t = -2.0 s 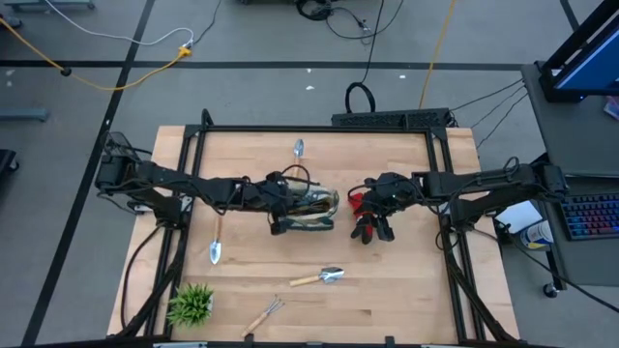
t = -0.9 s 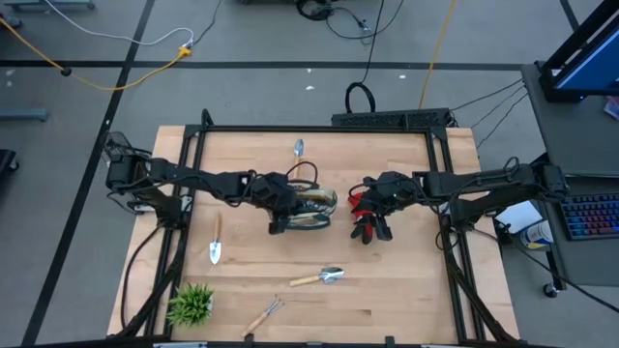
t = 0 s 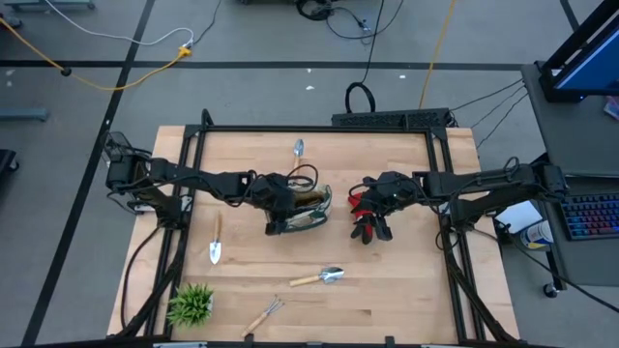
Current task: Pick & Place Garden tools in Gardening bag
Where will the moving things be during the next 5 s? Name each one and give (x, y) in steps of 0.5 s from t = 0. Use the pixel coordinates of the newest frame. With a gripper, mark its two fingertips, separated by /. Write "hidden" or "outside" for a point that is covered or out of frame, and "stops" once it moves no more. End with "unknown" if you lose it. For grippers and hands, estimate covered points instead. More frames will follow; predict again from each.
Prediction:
green and beige gardening bag: (300, 208) (298, 210) (297, 220) stops
robot's left gripper: (296, 208)/(295, 218) (297, 213)/(295, 221) (294, 226)/(291, 234) (289, 208)/(287, 218) (286, 174)/(287, 182) (290, 166)/(291, 174) (295, 169)/(295, 177) (294, 171)/(294, 178) (296, 175)/(296, 182) (304, 169)/(307, 175) (302, 159)/(306, 164)

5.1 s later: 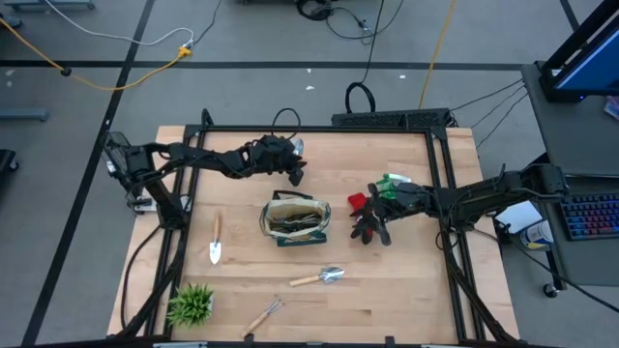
narrow trowel with wooden handle: (297, 159) (295, 159) (298, 159) (301, 159) (304, 158) (303, 150) (303, 142) (303, 141) (303, 142) (304, 144) (308, 155)
robot's left gripper: (302, 159)/(306, 163) (295, 158)/(300, 162) (293, 161)/(298, 166) (293, 166)/(297, 170) (293, 165)/(295, 167) (294, 154)/(297, 157) (293, 147)/(296, 150) (292, 146)/(294, 149) (291, 145)/(293, 149) (293, 150)/(295, 154) (295, 159)/(297, 163)

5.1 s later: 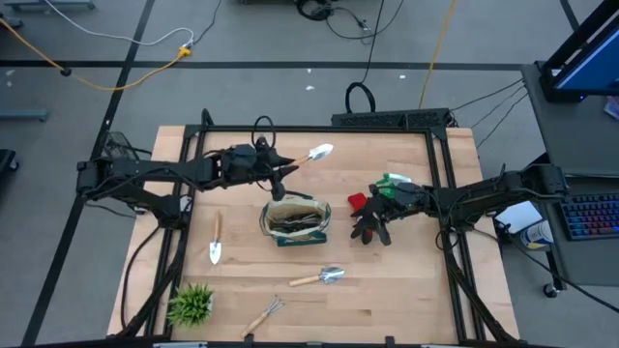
narrow trowel with wooden handle: (309, 158) (310, 166) (311, 174) (310, 181) (307, 186) (302, 195) (298, 204) (294, 213) (297, 215) (302, 215) (302, 218)
robot's left gripper: (296, 162)/(298, 166) (298, 171)/(300, 175) (299, 177)/(301, 182) (298, 184)/(299, 188) (294, 187)/(295, 192) (289, 194)/(290, 199) (286, 206)/(286, 210) (281, 215)/(281, 220) (281, 214)/(282, 218) (290, 214)/(291, 219) (290, 217)/(290, 222)

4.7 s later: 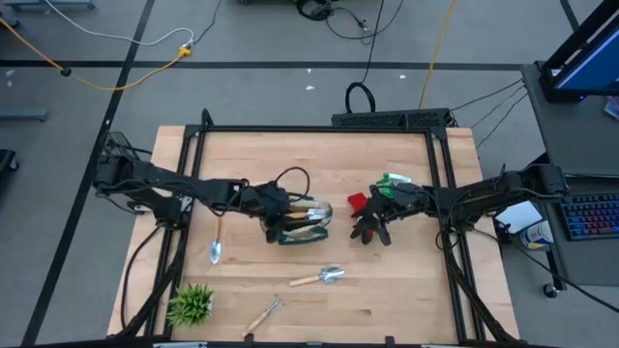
robot's left gripper: (292, 214)/(293, 219) (288, 218)/(289, 222) (288, 211)/(289, 219) (288, 210)/(290, 218) (288, 210)/(290, 218) (289, 209)/(290, 218) (288, 204)/(289, 213) (280, 200)/(281, 209) (266, 195)/(268, 203) (259, 195)/(262, 203) (259, 196)/(262, 203)
robot's right gripper: (352, 226)/(351, 217) (352, 226)/(351, 217) (352, 226)/(351, 217) (352, 226)/(351, 217) (352, 226)/(351, 217) (352, 226)/(351, 217) (351, 225)/(350, 216) (351, 225)/(349, 216) (353, 238)/(349, 228) (351, 243)/(348, 232) (332, 262)/(328, 250)

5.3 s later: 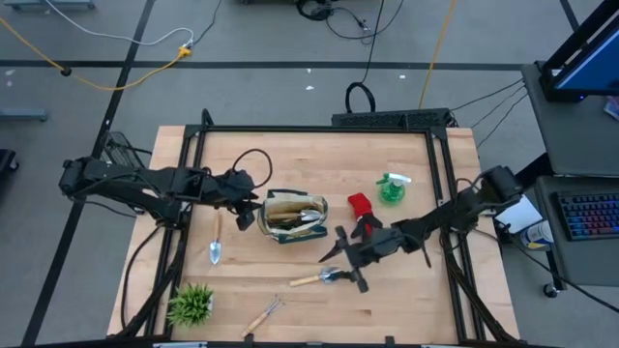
wide trowel with wooden handle: (317, 277) (317, 277) (317, 277) (317, 278) (317, 278) (317, 278) (316, 276) (315, 275) (315, 277) (314, 276) (311, 266)
robot's right gripper: (325, 279)/(319, 263) (314, 287)/(309, 272) (319, 281)/(316, 266) (317, 282)/(315, 268) (314, 285)/(311, 271) (312, 284)/(309, 271) (313, 278)/(311, 270) (312, 275)/(311, 271) (310, 284)/(308, 279) (309, 282)/(306, 276) (308, 276)/(306, 270)

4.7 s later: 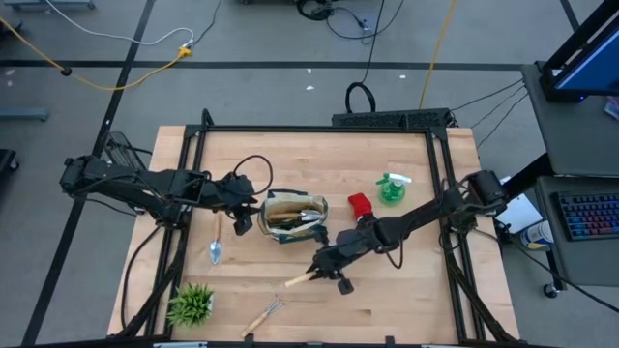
wide trowel with wooden handle: (313, 275) (310, 261) (306, 240) (302, 226) (300, 220) (299, 215) (298, 214) (296, 214) (295, 214) (298, 212) (302, 211)
robot's right gripper: (309, 280)/(307, 275) (306, 267)/(304, 262) (300, 245)/(298, 240) (295, 229)/(294, 224) (293, 218)/(291, 212) (292, 218)/(291, 212) (292, 217)/(291, 211) (292, 216)/(291, 211) (287, 215)/(286, 210) (290, 217)/(290, 212) (298, 212)/(298, 207)

